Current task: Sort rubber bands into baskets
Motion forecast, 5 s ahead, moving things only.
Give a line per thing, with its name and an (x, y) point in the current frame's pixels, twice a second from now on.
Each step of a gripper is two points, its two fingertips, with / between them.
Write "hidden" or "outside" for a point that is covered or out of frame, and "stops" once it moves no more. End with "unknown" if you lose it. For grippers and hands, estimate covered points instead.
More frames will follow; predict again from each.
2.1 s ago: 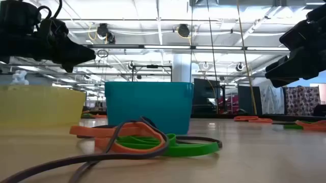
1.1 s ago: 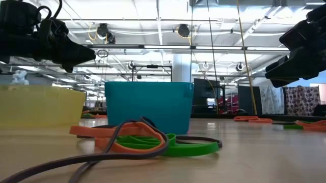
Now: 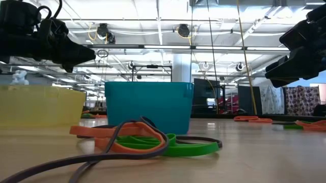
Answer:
robot's left gripper: (97, 59)/(95, 55) (97, 59)/(95, 55) (97, 59)/(95, 55) (97, 59)/(95, 55) (97, 59)/(95, 54) (97, 57)/(96, 52) (98, 50)/(97, 45) (91, 34)/(84, 25) (59, 28)/(44, 14) (67, 21)/(53, 8) (79, 35)/(74, 22)
robot's right gripper: (266, 77)/(266, 77) (266, 77)/(266, 77) (266, 77)/(266, 77) (266, 77)/(266, 77) (258, 44)/(258, 44) (244, 30)/(244, 30) (231, 15)/(231, 15) (190, 10)/(190, 10) outside outside (171, 1)/(171, 1)

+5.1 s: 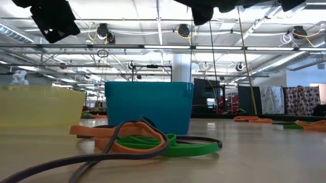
dark purple rubber band: hidden hidden hidden hidden hidden hidden hidden hidden (39, 49) (33, 57) hidden
robot's left gripper: (75, 33)/(68, 19) (36, 38)/(25, 21) outside outside outside outside outside (33, 32)/(32, 32) (53, 15)/(52, 15) (47, 35)/(46, 35) (51, 55)/(46, 54)
robot's right gripper: outside (161, 8)/(161, 8) (161, 7)/(161, 7) (161, 8)/(161, 8) (162, 9)/(162, 9) (162, 9)/(162, 9) (162, 9)/(162, 9) (163, 13)/(163, 13) (166, 21)/(166, 21) (173, 49)/(173, 49) (191, 45)/(191, 45)

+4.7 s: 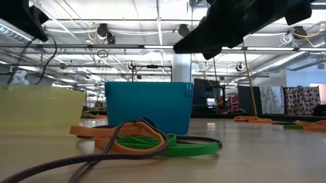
dark purple rubber band: (291, 124) (291, 124) (291, 124) (291, 124) (291, 124) (291, 124) (291, 124) (291, 124) (291, 124) (291, 124) (256, 95)
orange rubber band: (313, 126) (313, 126) (313, 126) (313, 126) (313, 126) (313, 126) (313, 126) (313, 126) (313, 126) (313, 126) (297, 125)
green rubber band: (301, 126) (301, 126) (301, 126) (301, 126) (301, 126) (301, 126) (301, 126) (301, 126) (301, 126) (301, 126) (294, 125)
robot's left gripper: (48, 43)/(46, 42) (64, 54)/(59, 54) (114, 34)/(111, 34) (151, 38)/(149, 37) (183, 31)/(182, 30) (247, 70)/(248, 71) (289, 107)/(291, 111) (290, 112)/(291, 117) (282, 125)/(283, 130) (276, 134)/(276, 136) (270, 100)/(270, 100)
robot's right gripper: (176, 51)/(176, 51) (207, 45)/(207, 45) (226, 63)/(226, 63) (266, 97)/(266, 97) (277, 102)/(277, 102) (273, 64)/(273, 64) (280, 49)/(280, 49) (281, 48)/(281, 48) (280, 47)/(280, 47) (280, 47)/(280, 47) (266, 37)/(266, 37)

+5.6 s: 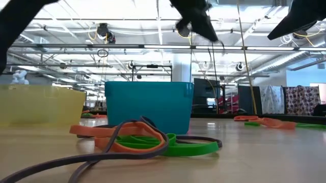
dark purple rubber band: (214, 60) (156, 41) (104, 42) (62, 58) (26, 77) hidden hidden hidden hidden hidden hidden
robot's left gripper: (214, 38)/(214, 38) (159, 9)/(159, 9) (105, 30)/(105, 30) (61, 25)/(61, 25) (30, 60)/(30, 60) (47, 88)/(47, 88) (55, 85)/(50, 83) (93, 76)/(92, 77) (92, 102)/(94, 102) (89, 112)/(90, 113) (85, 117)/(85, 118)
robot's right gripper: (269, 38)/(269, 38) (262, 33)/(262, 33) (252, 49)/(252, 49) (240, 52)/(240, 52) (228, 62)/(228, 62) (198, 61)/(198, 61) (195, 78)/(195, 78) (195, 78)/(195, 78) (195, 79)/(195, 79) (200, 87)/(200, 87) (200, 88)/(200, 88)

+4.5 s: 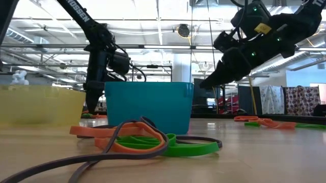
dark purple rubber band: (88, 116) (88, 116) (90, 113) (92, 99) (81, 71) (63, 53) (36, 84) hidden hidden hidden hidden
robot's left gripper: (89, 112)/(90, 113) (85, 117)/(85, 118) (91, 112)/(91, 112) (93, 86)/(93, 86) (95, 49)/(95, 49) (71, 30)/(71, 30) (32, 71)/(32, 71) (43, 86)/(42, 86) (69, 84)/(68, 82) (149, 49)/(150, 46) (213, 94)/(215, 93)
robot's right gripper: (200, 87)/(200, 87) (200, 88)/(200, 88) (200, 88)/(200, 88) (200, 88)/(200, 88) (193, 74)/(193, 74) (188, 61)/(188, 61) (187, 54)/(187, 54) (189, 62)/(189, 62) (195, 70)/(195, 70) (211, 74)/(211, 74) (226, 83)/(226, 83)

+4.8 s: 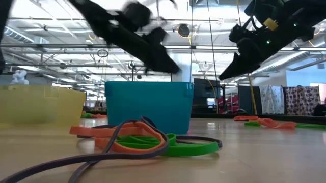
robot's left gripper: (183, 77)/(184, 76) (239, 105)/(242, 105) (243, 112)/(245, 113) (242, 120)/(244, 121) (241, 122)/(241, 122) (232, 92)/(232, 92) (237, 109)/(239, 110) (240, 110)/(247, 113) (238, 119)/(246, 122) (244, 123)/(244, 123) (237, 100)/(237, 100)
robot's right gripper: (220, 79)/(220, 79) (243, 89)/(243, 89) (254, 92)/(254, 92) (250, 90)/(250, 90) (248, 89)/(248, 89) (254, 93)/(254, 93) (255, 94)/(255, 94) (254, 94)/(254, 94) (250, 91)/(250, 91) (248, 91)/(248, 91) (253, 94)/(253, 94)

